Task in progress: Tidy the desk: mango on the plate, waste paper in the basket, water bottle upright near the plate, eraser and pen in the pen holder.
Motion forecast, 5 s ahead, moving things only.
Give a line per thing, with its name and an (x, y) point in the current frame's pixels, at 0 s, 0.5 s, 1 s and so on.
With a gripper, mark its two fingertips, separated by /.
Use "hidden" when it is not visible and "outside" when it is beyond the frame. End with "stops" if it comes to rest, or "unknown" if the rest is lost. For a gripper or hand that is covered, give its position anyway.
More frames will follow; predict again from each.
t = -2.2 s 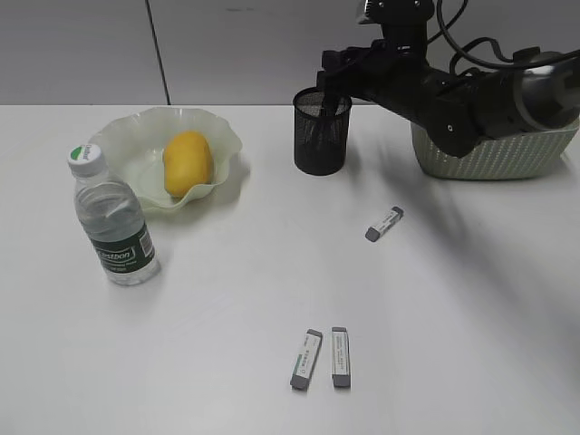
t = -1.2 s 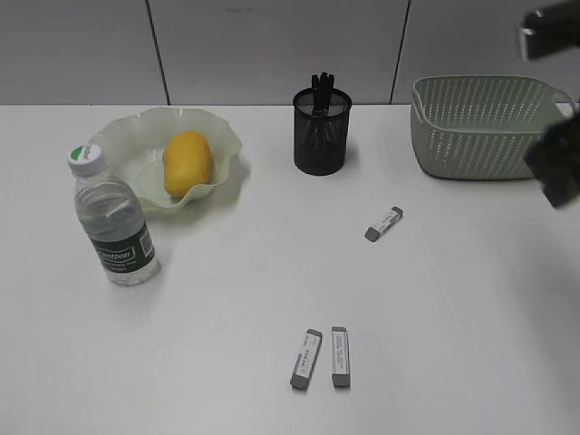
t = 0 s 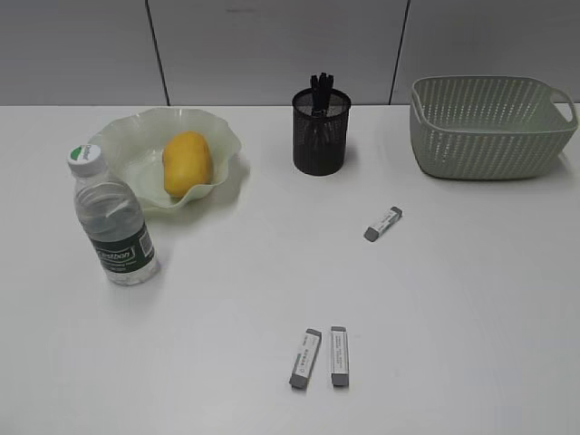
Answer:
grey and white eraser: (306, 359) (306, 359) (306, 359) (306, 359) (306, 359) (302, 355) (290, 341) hidden (313, 68) (312, 79) (314, 107)
robot's left gripper: outside outside (149, 282)/(170, 293) (266, 302)/(314, 326) (275, 341)/(313, 360) (284, 340)/(308, 352) (285, 331)/(297, 338) (312, 156)/(323, 162) (297, 59)/(307, 62) (319, 58)/(328, 60) (320, 73)/(329, 74)

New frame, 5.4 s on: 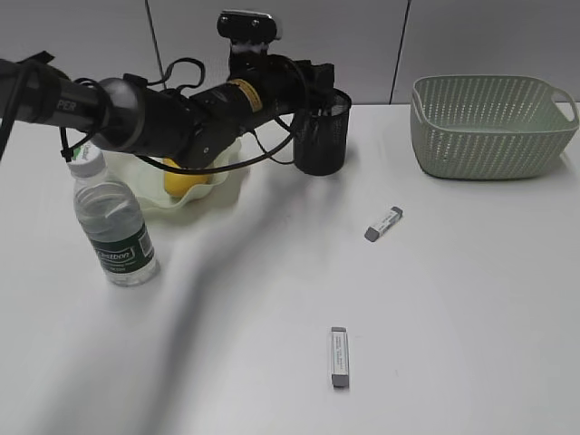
robot's left gripper: (311, 70)/(330, 73) (281, 54)/(299, 56) (143, 122)/(163, 131) outside outside outside stops
robot's right gripper: outside outside outside outside outside outside outside (577, 274)/outside (371, 315)/(403, 305) (323, 341)/(364, 333) (389, 227)/(428, 230)

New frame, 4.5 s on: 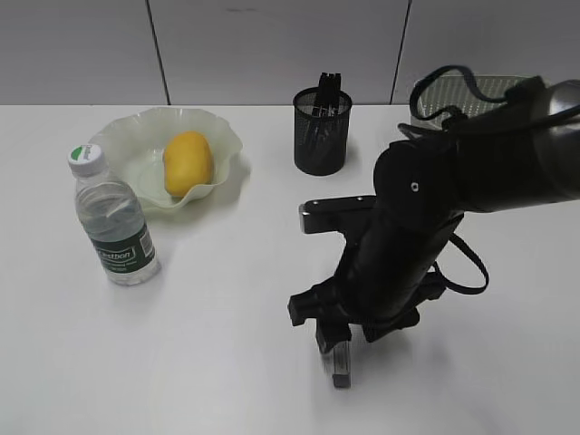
grey and white eraser: hidden (384, 224) (384, 224) (384, 224) (387, 221) (385, 89) (339, 90) (323, 115) (323, 132) (324, 137) (324, 137)
robot's right gripper: (324, 343)/(366, 335) (386, 234)/(425, 236) (363, 199)/(398, 203) (365, 226)/(401, 230) (379, 225)/(391, 225) (381, 72)/(394, 70) (323, 82)/(334, 80) (310, 96)/(333, 91) (356, 90)/(385, 79) (553, 228)/outside outside

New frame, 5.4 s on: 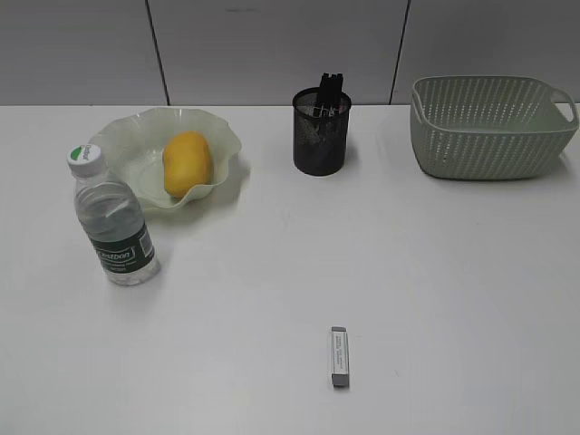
grey and white eraser: (340, 357) (340, 357) (340, 357) (340, 357) (340, 357) (333, 301) (320, 193) (306, 85) (308, 51) (320, 74) (320, 107)
robot's left gripper: outside outside outside/(12, 270) (235, 317)/(267, 331) (335, 316)/(382, 322) (317, 345)/(350, 350) (316, 309)/(329, 313) (317, 45)/(328, 46) (296, 49)/(305, 50) (326, 69)/(335, 71) (310, 73)/(329, 75)

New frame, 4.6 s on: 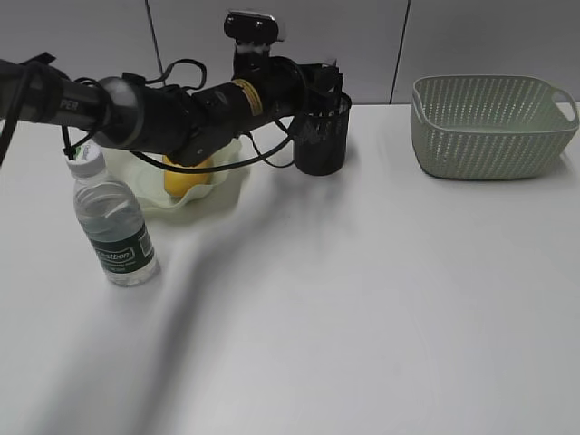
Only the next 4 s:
grey and white eraser: (324, 84) (319, 116) (316, 131) stops
robot's left gripper: (325, 75)/(334, 76) (307, 70)/(325, 71) (259, 11)/(277, 15) (89, 84)/(111, 95) (29, 210)/(48, 220) outside outside stops

